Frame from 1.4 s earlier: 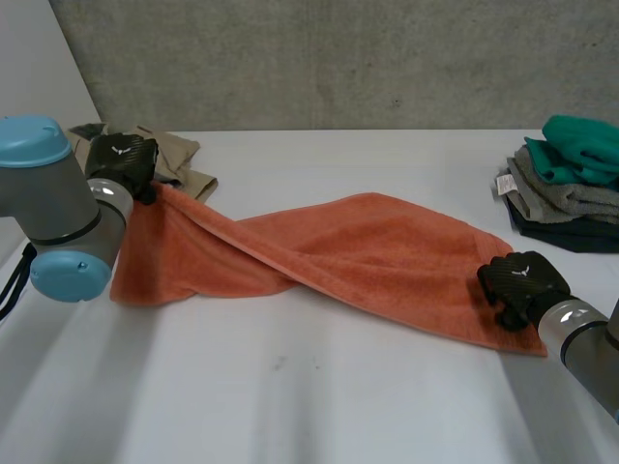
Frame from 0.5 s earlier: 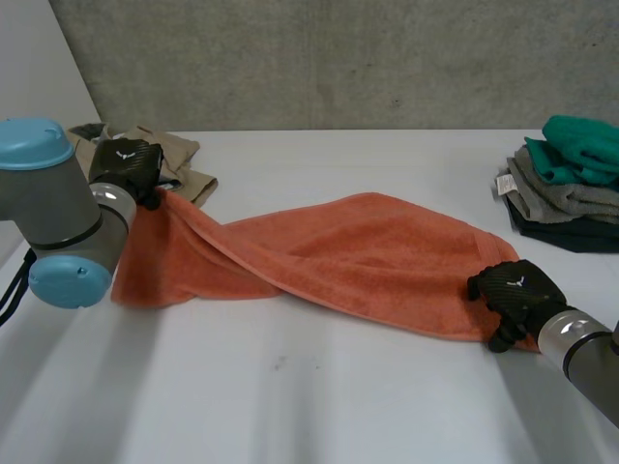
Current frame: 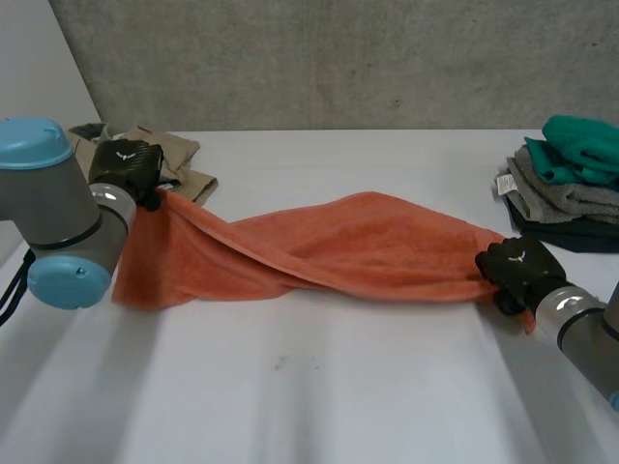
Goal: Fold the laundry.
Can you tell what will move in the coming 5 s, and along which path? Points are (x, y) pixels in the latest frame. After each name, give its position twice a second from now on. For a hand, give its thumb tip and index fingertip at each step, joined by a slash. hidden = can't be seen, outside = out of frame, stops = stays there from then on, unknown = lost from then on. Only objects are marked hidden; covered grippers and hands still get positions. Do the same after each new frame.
orange towel: (324, 254) (330, 171) (335, 88) (331, 107) (328, 247) (338, 271) (345, 253) (346, 252) (355, 254) (406, 271) (369, 270)
left robot hand: (153, 206)/(161, 189) outside outside (162, 201)/(174, 176) (128, 311)/(151, 276) (148, 279)/(166, 252) (185, 197)/(198, 155) (182, 240)/(198, 151) (194, 266)/(213, 180) (172, 251)/(190, 156) (187, 255)/(206, 158)
right robot hand: (503, 304)/(486, 276) outside outside (494, 200)/(478, 172) (537, 283)/(507, 254) (522, 273)/(497, 249) (499, 213)/(479, 162) (537, 263)/(510, 200) (573, 275)/(555, 249) (544, 213)/(530, 184) (492, 255)/(475, 224)

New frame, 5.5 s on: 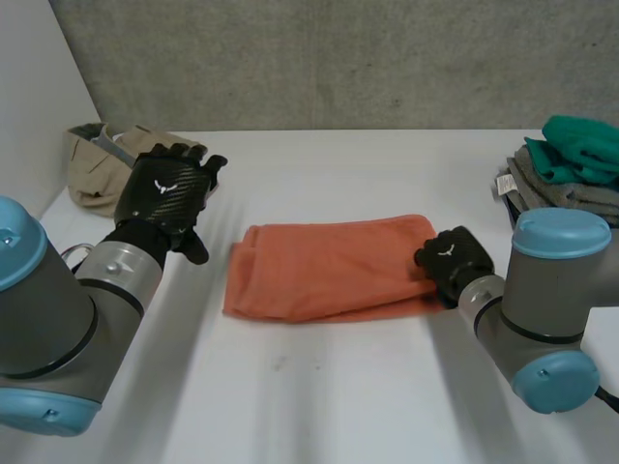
orange towel: (333, 270) (309, 275) (306, 277) (304, 281) (299, 281) (298, 274) (293, 242) (382, 207) (494, 172) (583, 143) (583, 143)
left robot hand: (201, 258)/(222, 160) (196, 248)/(214, 148) (270, 268)/(283, 183) (266, 286)/(288, 207) (303, 238)/(350, 147) (308, 252)/(361, 162) (298, 236)/(350, 147) (299, 227)/(352, 133) (302, 219)/(358, 120) (311, 213)/(370, 105) (264, 142)/(295, 24)
right robot hand: (440, 297)/(421, 265) (295, 306)/(256, 256) (344, 281)/(317, 207) (362, 286)/(329, 211) (338, 332)/(298, 256) (327, 322)/(293, 263) (320, 262)/(295, 221) outside outside outside outside

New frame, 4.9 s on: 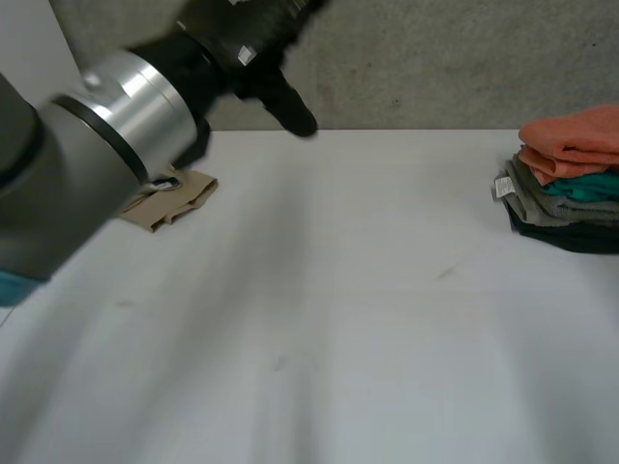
khaki shorts: (138, 176) (138, 176) (212, 209) (285, 241) (329, 276) (339, 291) (339, 200) (330, 97) (308, 70) (298, 134) (302, 280)
left robot hand: (308, 130)/(343, 0) (89, 192)/(101, 121) (223, 238)/(243, 181) (357, 283)/(386, 241) (323, 247)/(355, 166) (208, 244)/(231, 172) outside outside outside (148, 146)/(163, 127) (181, 341)/(209, 281)
right robot hand: outside (458, 272)/(409, 193) (474, 267)/(431, 185) (491, 262)/(453, 176) (491, 258)/(459, 170) (423, 267)/(400, 199) outside outside outside (430, 126)/(409, 105) (437, 321)/(401, 287)

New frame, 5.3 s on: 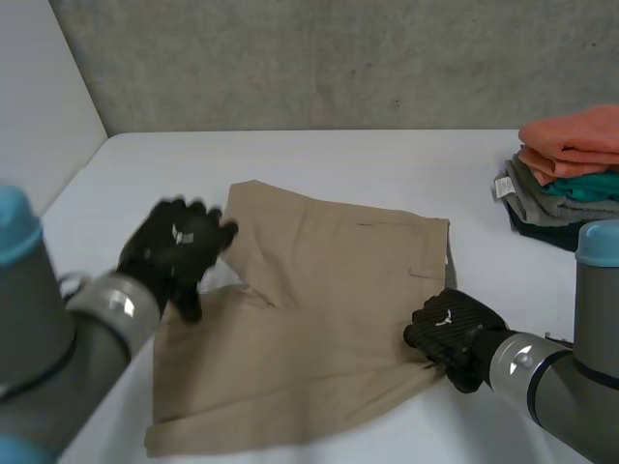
khaki shorts: (303, 319) (303, 317) (303, 316) (301, 313) (299, 308) (304, 309) (325, 329) (352, 278) (359, 270) (351, 271) (338, 272)
left robot hand: (193, 318)/(233, 228) (210, 265)/(235, 224) (215, 265)/(240, 219) (208, 261)/(233, 201) (182, 255)/(203, 188) (170, 353)/(194, 283) (173, 413)/(200, 369) (236, 259)/(256, 217) (255, 238)/(279, 163) (229, 251)/(252, 162) (211, 238)/(229, 141)
right robot hand: (453, 375)/(411, 339) (447, 370)/(407, 336) (445, 366)/(406, 330) (440, 356)/(405, 318) (435, 342)/(404, 303) (445, 340)/(416, 302) (492, 383)/(453, 349) (464, 269)/(438, 231) (469, 274)/(447, 222) (412, 310)/(389, 275) (324, 308)/(286, 253)

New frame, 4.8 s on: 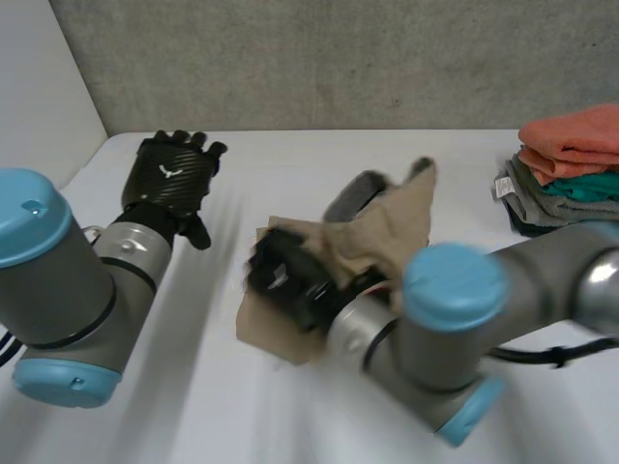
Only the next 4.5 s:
khaki shorts: (339, 270) (336, 275) (334, 275) (316, 278) (304, 282) (304, 280) (302, 275) (300, 271) (426, 155) (551, 39)
left robot hand: (203, 244)/(221, 148) (223, 230)/(241, 131) (227, 235)/(243, 136) (216, 208)/(232, 104) (230, 227)/(246, 134) (273, 286)/(300, 211) (301, 273)/(351, 184) (329, 259)/(401, 157) (320, 217)/(392, 106) (310, 175)/(382, 55)
right robot hand: (293, 321)/(253, 275) (370, 288)/(336, 221) (389, 233)/(368, 188) (350, 224)/(321, 156) (334, 257)/(302, 171) (345, 300)/(325, 232) (335, 307)/(313, 245) (325, 313)/(301, 259) (465, 177)/(449, 137) (605, 41)/(598, 14)

